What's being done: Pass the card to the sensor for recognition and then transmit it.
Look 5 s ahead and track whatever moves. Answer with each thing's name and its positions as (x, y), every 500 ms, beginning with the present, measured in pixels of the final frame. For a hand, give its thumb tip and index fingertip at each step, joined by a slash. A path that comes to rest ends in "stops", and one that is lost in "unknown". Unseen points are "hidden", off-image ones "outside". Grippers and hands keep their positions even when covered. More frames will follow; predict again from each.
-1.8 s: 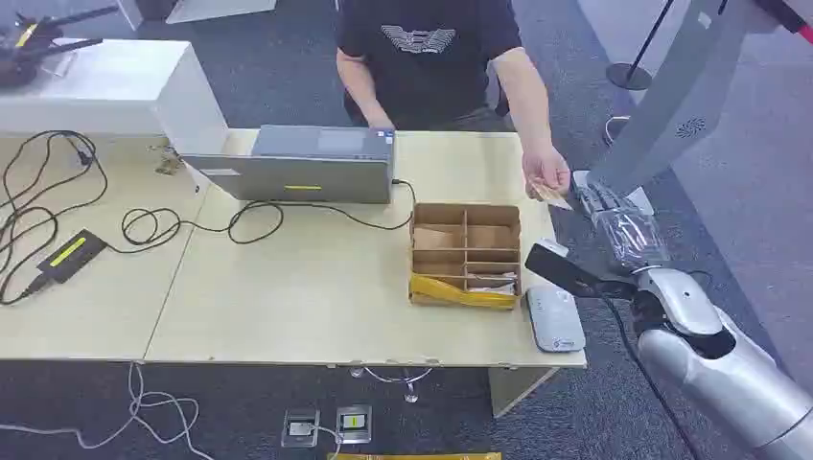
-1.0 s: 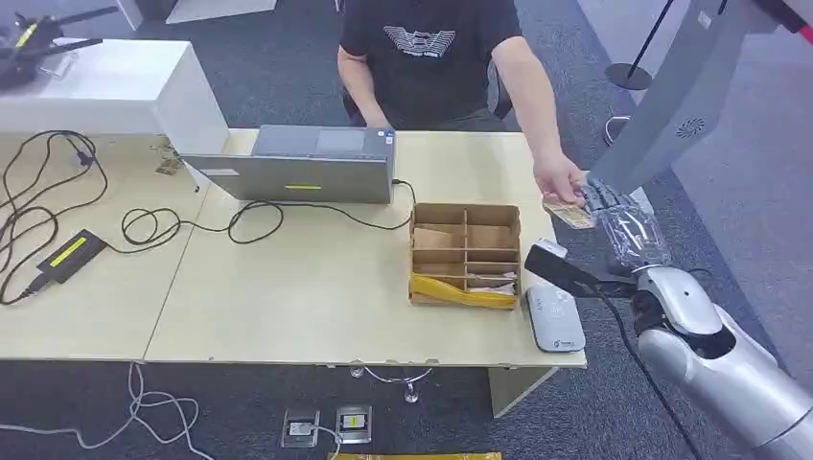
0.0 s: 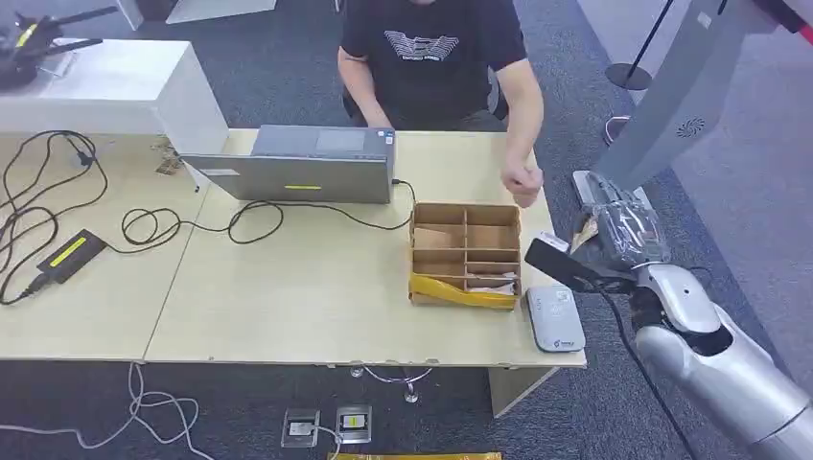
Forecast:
tan printed card: (586, 233) (589, 238) (597, 254) (602, 264) (596, 296) (581, 299) (578, 306) (577, 305) (575, 303) (575, 302) (576, 295)
five-fingered robot hand: (581, 241)/(581, 229) (586, 243)/(586, 231) (594, 257)/(594, 246) (600, 267)/(598, 257) (593, 299)/(592, 287) (579, 302)/(575, 291) (577, 309)/(573, 297) (575, 308)/(571, 297) (574, 306)/(569, 296) (573, 305)/(568, 295) (574, 298)/(570, 288)
human hand on the right: (530, 188)/(520, 197) (464, 174)/(457, 177) stops

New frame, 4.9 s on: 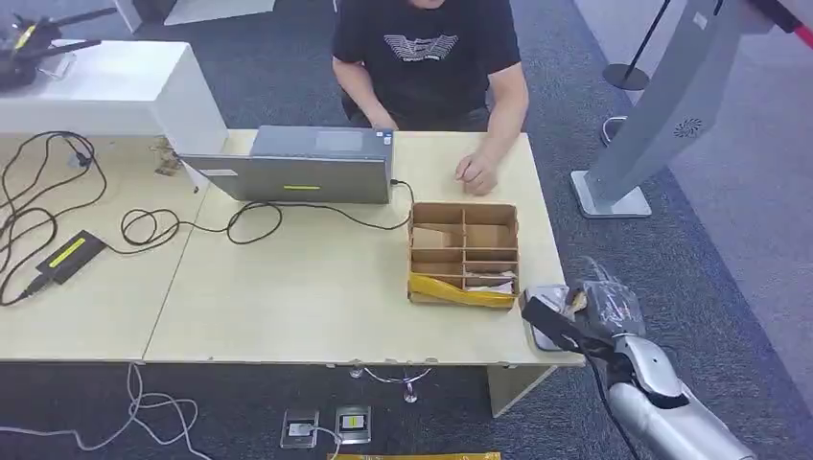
tan printed card: (575, 302) (579, 266) (561, 245) (538, 230) (518, 226) (498, 221) (479, 210) (454, 155) (437, 150) (430, 150) (429, 149)
five-fingered robot hand: (573, 305)/(569, 296) (578, 269)/(575, 258) (561, 249)/(556, 238) (539, 236)/(532, 224) (519, 231)/(511, 220) (499, 227)/(491, 216) (482, 227)/(476, 199) (471, 233)/(469, 177) (478, 242)/(479, 174) (511, 252)/(518, 184) (558, 285)/(569, 222)
human hand on the right: (464, 175)/(457, 177) (464, 175)/(457, 177) (464, 175)/(457, 177) (463, 175)/(458, 178) (456, 173)/(462, 184) (449, 172)/(465, 189) (449, 174)/(463, 193) (446, 141)/(454, 155) (441, 144)/(447, 152) (431, 146)/(437, 155) (432, 145)/(435, 156)

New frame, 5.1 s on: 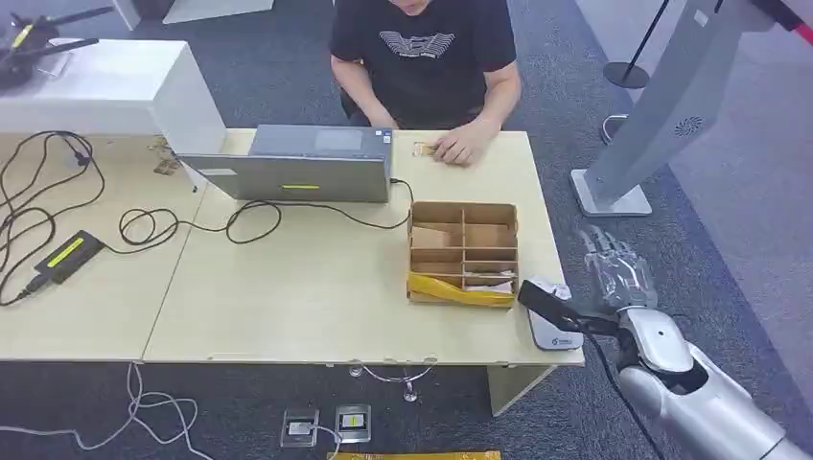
five-fingered robot hand: (568, 292)/(579, 231) (560, 304)/(570, 244) (546, 305)/(555, 241) (531, 298)/(540, 236) (515, 294)/(523, 234) (507, 292)/(515, 233) (501, 291)/(509, 231) (494, 291)/(501, 231) (487, 289)/(493, 231) stops

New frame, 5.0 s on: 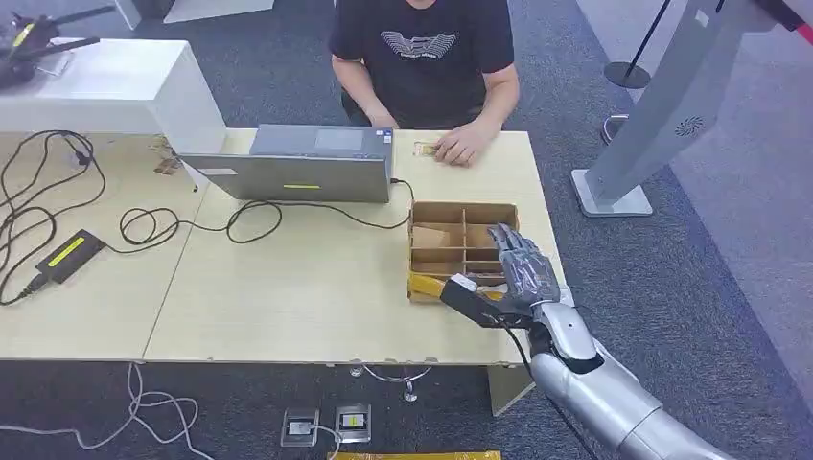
tan printed card: (490, 273) (489, 271) (489, 268) (488, 258) (487, 245) (487, 232) (494, 217) (498, 204) (505, 195) (503, 182) (465, 160)
five-fingered robot hand: (484, 285)/(489, 229) (485, 278)/(480, 263) (486, 276)/(481, 263) (488, 264)/(483, 254) (491, 248)/(487, 238) (495, 233)/(490, 223) (502, 218)/(496, 207) (508, 204)/(501, 193) (511, 196)/(505, 186) (512, 194)/(514, 172) (515, 207)/(528, 141)
human hand on the right: (433, 145)/(436, 158) (433, 145)/(436, 156) (432, 145)/(435, 156) (433, 145)/(435, 156) (433, 144)/(436, 156) (439, 140)/(443, 154) (466, 132)/(472, 157) (484, 166)/(473, 185) (498, 175)/(479, 181) (504, 169)/(485, 174) (468, 157)/(463, 167)

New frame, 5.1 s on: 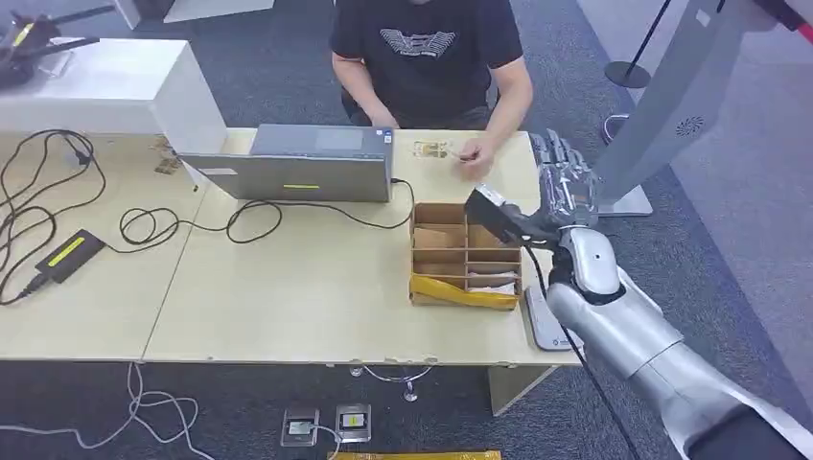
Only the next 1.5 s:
tan printed card: (457, 155) (442, 156) (451, 159) (494, 172)
five-fingered robot hand: (516, 210)/(531, 135) (585, 189)/(611, 135) (656, 194)/(687, 151) outside
human hand on the right: (461, 155)/(459, 165) (439, 157)/(443, 166) (448, 155)/(453, 164) (496, 149)/(500, 161)

